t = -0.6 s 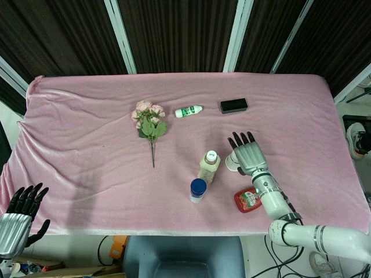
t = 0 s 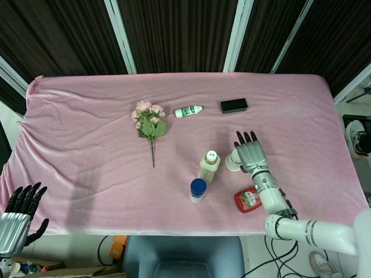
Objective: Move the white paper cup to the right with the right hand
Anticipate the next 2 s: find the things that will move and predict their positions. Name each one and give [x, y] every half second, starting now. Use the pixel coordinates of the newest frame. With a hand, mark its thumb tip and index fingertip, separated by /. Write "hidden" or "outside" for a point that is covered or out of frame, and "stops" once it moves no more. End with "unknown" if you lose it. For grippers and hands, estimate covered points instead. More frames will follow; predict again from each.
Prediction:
white paper cup: [235, 160] [237, 159] [266, 164] stops
right robot hand: [241, 163]/[235, 144] [241, 160]/[237, 146] [271, 166]/[266, 151] [274, 170]/[269, 151] [282, 184]/[276, 148]

